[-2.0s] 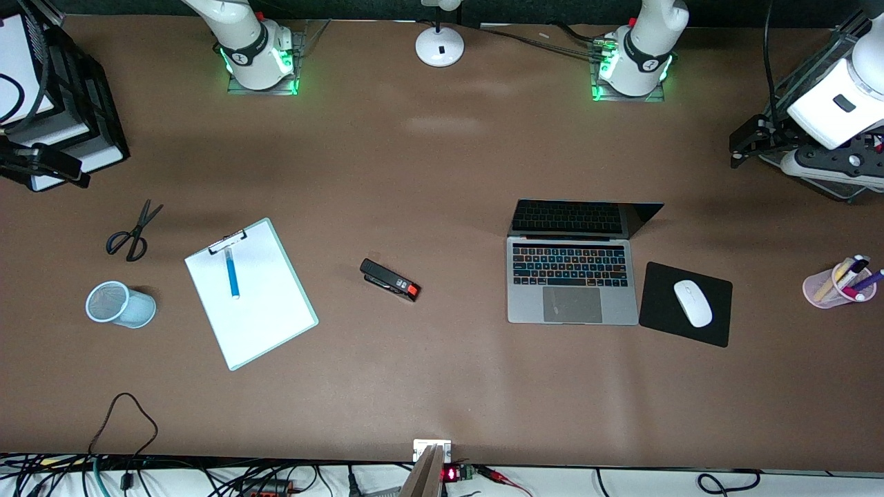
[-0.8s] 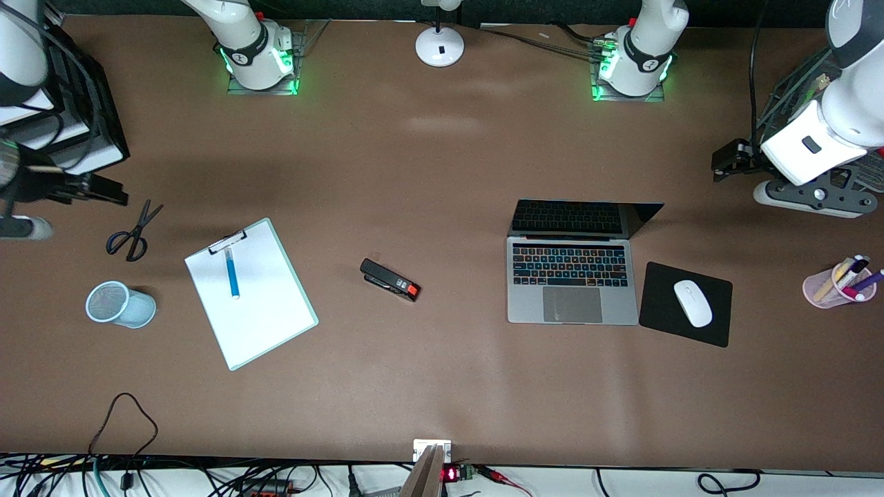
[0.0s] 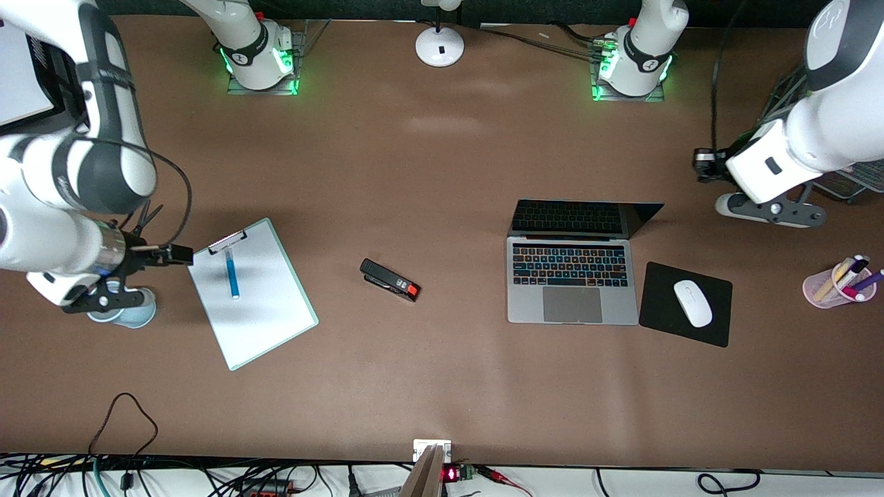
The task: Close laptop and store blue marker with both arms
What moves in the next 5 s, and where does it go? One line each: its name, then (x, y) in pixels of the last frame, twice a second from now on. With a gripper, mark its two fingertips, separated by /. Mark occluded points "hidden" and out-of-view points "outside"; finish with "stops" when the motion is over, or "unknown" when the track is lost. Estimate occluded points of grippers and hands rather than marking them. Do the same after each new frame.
silver laptop: (575, 261) (575, 261) (575, 261) (573, 272) (572, 280) stops
blue marker: (232, 272) (232, 272) (232, 272) (232, 272) (232, 272) (232, 272) (232, 272) (232, 272) (232, 272) (211, 277) (189, 283)
robot's left gripper: (700, 178)/(704, 179) (622, 169)/(622, 169) (590, 176)/(591, 176) (592, 218)/(592, 218) (591, 251)/(591, 251) (585, 272)/(585, 272) (575, 296)/(575, 296) (563, 310)/(563, 310) (565, 316)/(566, 316) (587, 312)/(588, 312) (620, 260)/(622, 260)
robot's right gripper: (143, 265)/(188, 260) (168, 282)/(210, 275) (189, 297)/(229, 288) (202, 296)/(237, 288) (212, 292)/(239, 285) (221, 290)/(243, 284) (226, 289)/(241, 286) (229, 290)/(242, 286) (232, 289)/(239, 288) (226, 298)/(233, 295) (201, 302)/(208, 297)

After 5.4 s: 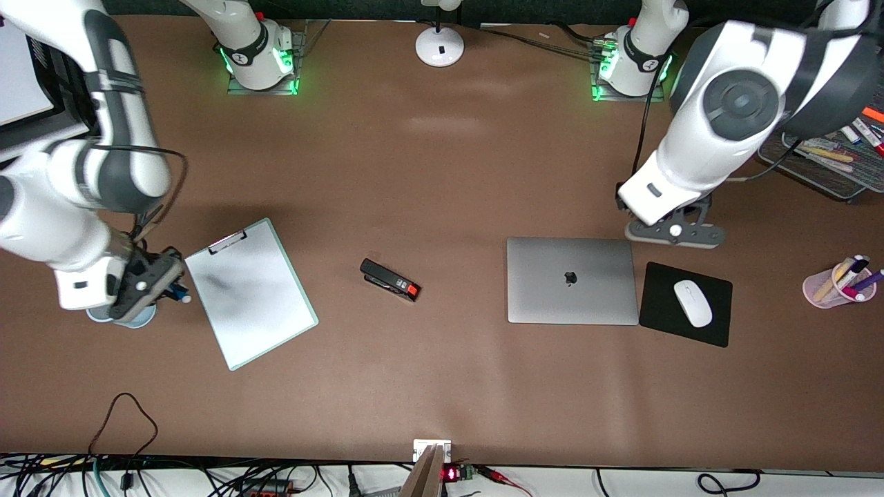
blue marker: (171, 287) (138, 278) (118, 279) (109, 289) (100, 299) (98, 302) (102, 300) (113, 301) (115, 305) (121, 305) (125, 306)
robot's left gripper: (630, 213)/(658, 216) (653, 199)/(709, 203) (721, 185)/(781, 192) (780, 160)/(840, 161) (782, 159)/(841, 159) (783, 157)/(842, 159) (792, 154)/(854, 159) (787, 155)/(848, 161) (761, 161)/(821, 169) (735, 172)/(794, 180) (729, 182)/(787, 189)
robot's right gripper: (175, 297)/(181, 291) (139, 290)/(143, 281) (132, 275)/(134, 267) (109, 291)/(112, 282) (111, 311)/(114, 302) (97, 308)/(101, 300) (105, 304)/(109, 297) (116, 305)/(120, 297) (115, 310)/(119, 303) (122, 310)/(126, 302) (104, 319)/(116, 292)

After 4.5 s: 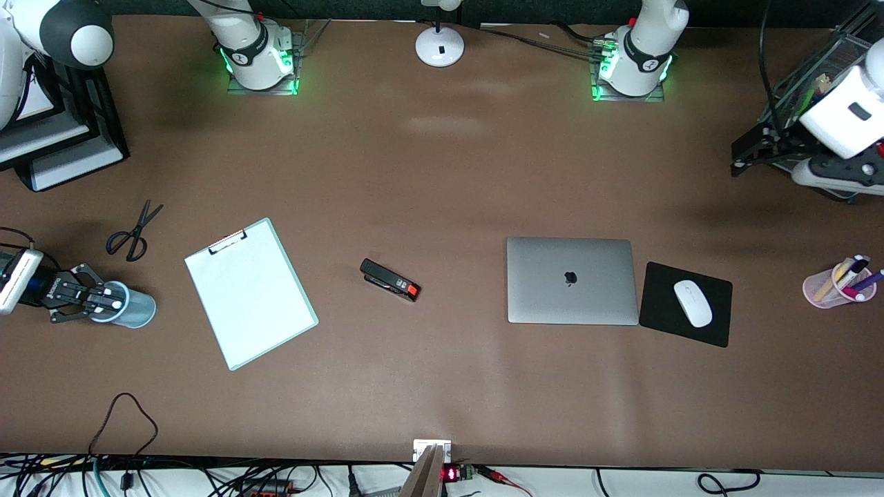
robot's right gripper: (123, 310)/(126, 302) (101, 319)/(114, 290) (63, 304)/(80, 261) (52, 297)/(71, 251) (98, 291)/(123, 248) (125, 275)/(161, 248) (144, 252)/(191, 244) (63, 218)/(113, 217) (41, 196)/(95, 196) (31, 202)/(84, 205) (30, 203)/(83, 207)

